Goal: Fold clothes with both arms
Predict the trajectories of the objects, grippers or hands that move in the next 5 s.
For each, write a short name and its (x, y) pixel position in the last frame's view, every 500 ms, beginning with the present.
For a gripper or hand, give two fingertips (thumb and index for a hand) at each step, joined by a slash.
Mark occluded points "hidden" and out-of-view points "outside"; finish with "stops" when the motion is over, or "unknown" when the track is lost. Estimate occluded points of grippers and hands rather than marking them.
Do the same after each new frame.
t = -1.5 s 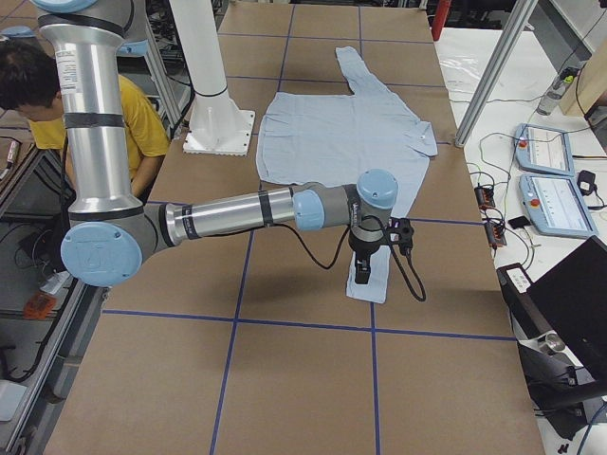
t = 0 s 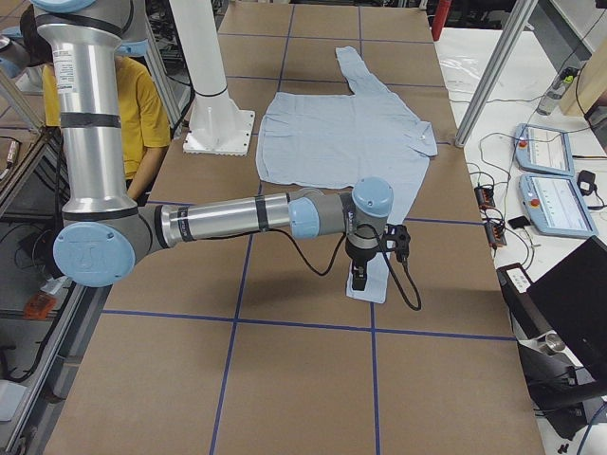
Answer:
hand on the left: outside outside (93, 199)/(92, 208) (85, 155)/(80, 159) (76, 112)/(68, 110) (73, 93)/(64, 88) (74, 92)/(66, 87) (76, 91)/(68, 86) (75, 92)/(66, 87) (75, 101)/(66, 97) (90, 170)/(90, 176)
robot's right gripper: (355, 256)/(356, 286) (356, 251)/(361, 280) (369, 264)/(372, 290) (376, 276)/(377, 301) (379, 276)/(379, 300) (380, 275)/(380, 299) (378, 279)/(377, 302) (376, 283)/(375, 305) (374, 292)/(373, 300) (371, 286)/(371, 286) (381, 249)/(381, 249)

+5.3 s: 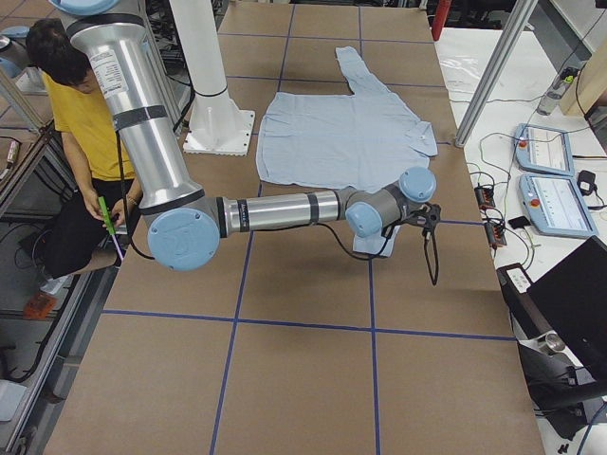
hand on the left: (99, 208)/(102, 219) (98, 207)/(100, 218) (98, 205)/(99, 217) (98, 200)/(101, 216) (99, 196)/(101, 216) stops
robot's left gripper: outside outside outside outside outside outside (346, 10)/(343, 16) (345, 26)/(344, 31) (345, 39)/(344, 44) (343, 43)/(342, 48) (340, 46)/(339, 51)
robot's right gripper: (387, 216)/(387, 216) (389, 153)/(389, 153) (381, 112)/(381, 112) (377, 100)/(377, 100) (377, 102)/(375, 106) (381, 97)/(372, 113) (390, 123)/(379, 142) (388, 142)/(378, 162) stops

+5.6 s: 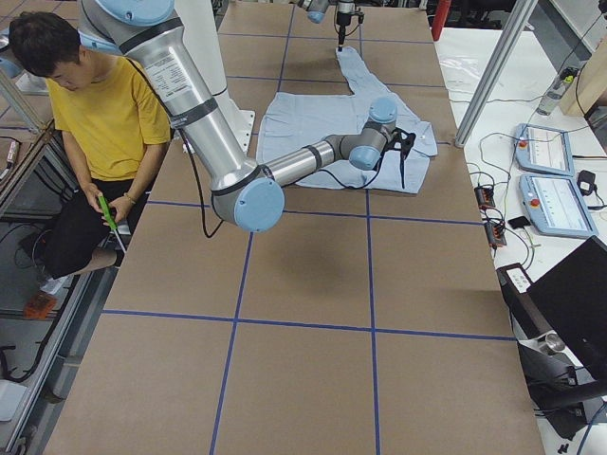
robot's left gripper: (339, 48)/(338, 52) (337, 48)/(337, 52) (336, 49)/(336, 51) (341, 49)/(341, 49) (367, 52)/(367, 52) (374, 84)/(374, 84) (377, 105)/(377, 105) (366, 119)/(367, 118) (352, 119)/(362, 115) (339, 98)/(346, 94) (340, 86)/(342, 86)
robot's right gripper: (385, 147)/(376, 168) (385, 147)/(376, 167) (386, 148)/(376, 169) (386, 151)/(377, 171) (391, 156)/(381, 177) (391, 170)/(382, 192) (388, 179)/(379, 202) (388, 182)/(379, 205) (385, 180)/(376, 201) (360, 151)/(349, 171) (312, 147)/(299, 164)

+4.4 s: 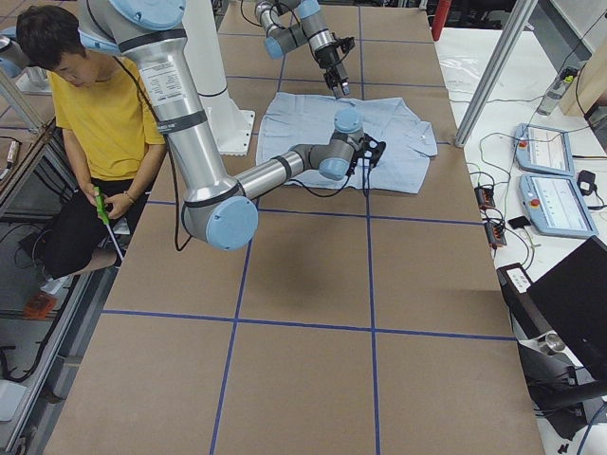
robot's left gripper: (340, 100)/(348, 96) (339, 87)/(342, 87) (335, 82)/(337, 82) (332, 78)/(334, 78) (331, 77)/(333, 77) (331, 74)/(333, 75) (330, 74)/(333, 75) (330, 73)/(333, 74) (330, 73)/(332, 73) (316, 75)/(322, 78) (292, 83)/(297, 88)
robot's right gripper: (366, 154)/(355, 174) (317, 146)/(304, 164) (293, 153)/(278, 168) (279, 168)/(263, 182) (268, 174)/(252, 186) (264, 177)/(250, 187) (269, 174)/(256, 184) (273, 175)/(262, 183) (270, 178)/(266, 181) (268, 175)/(268, 175) (269, 174)/(269, 174)

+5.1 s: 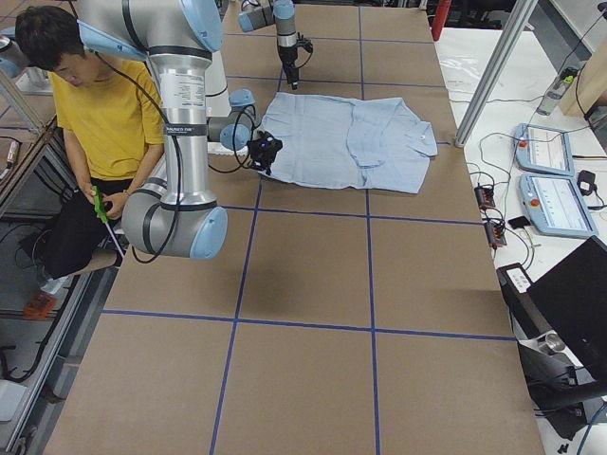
robot's left gripper: (289, 84)/(294, 89) (288, 86)/(292, 92) (278, 90)/(283, 96) (274, 92)/(278, 98) (275, 93)/(277, 98) (275, 94)/(277, 97) (276, 95)/(276, 95) (270, 87)/(270, 87) (262, 82)/(262, 82) (272, 80)/(272, 80) (303, 70)/(303, 70)
robot's right gripper: (269, 174)/(269, 174) (269, 174)/(269, 174) (269, 174)/(269, 174) (269, 174)/(269, 174) (270, 175)/(270, 175) (270, 175)/(270, 175) (271, 176)/(270, 176) (269, 175)/(269, 175) (266, 172)/(266, 172) (274, 169)/(274, 169) (303, 160)/(302, 160)

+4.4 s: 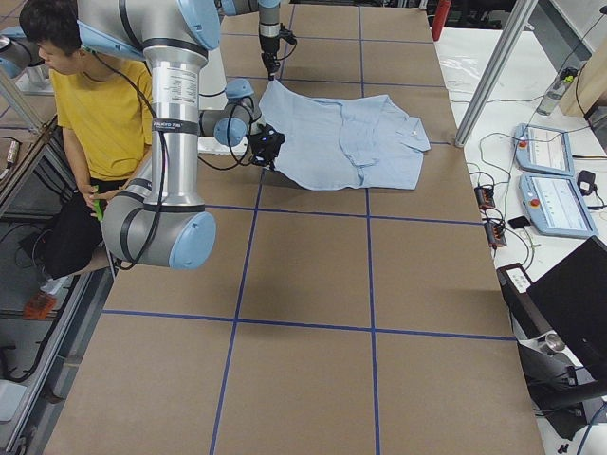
light blue shirt: (341, 139) (350, 140) (359, 140) (367, 140) (371, 141) stops
green-handled reacher stick: (104, 236) (105, 236) (105, 237) (105, 237) (104, 237) (101, 241) (96, 248) (97, 248) (99, 248) (100, 247) (95, 254)
hand on the right: (94, 197)/(98, 209) (95, 197)/(99, 211) (96, 197)/(100, 213) (98, 196)/(100, 214) (102, 205)/(102, 216) (103, 209)/(101, 217) (102, 208)/(97, 216) (102, 208)/(98, 217) (103, 208)/(100, 217) (104, 208)/(101, 218) (109, 214)/(104, 221)
robot's left gripper: (269, 81)/(269, 81) (300, 72)/(300, 72) (328, 67)/(328, 67) (344, 73)/(344, 73) (362, 79)/(362, 79) (373, 85)/(373, 85) (378, 88)/(378, 88) (381, 91)/(381, 91) (381, 91)/(381, 91) (379, 87)/(383, 93) (380, 84)/(384, 90)
robot's right gripper: (272, 170)/(272, 170) (298, 161)/(298, 161) (332, 160)/(332, 160) (355, 164)/(355, 164) (370, 168)/(370, 168) (386, 176)/(386, 176) (391, 178)/(391, 179) (393, 180)/(393, 180) (393, 180)/(393, 180) (397, 179)/(397, 179) (411, 164)/(400, 176)

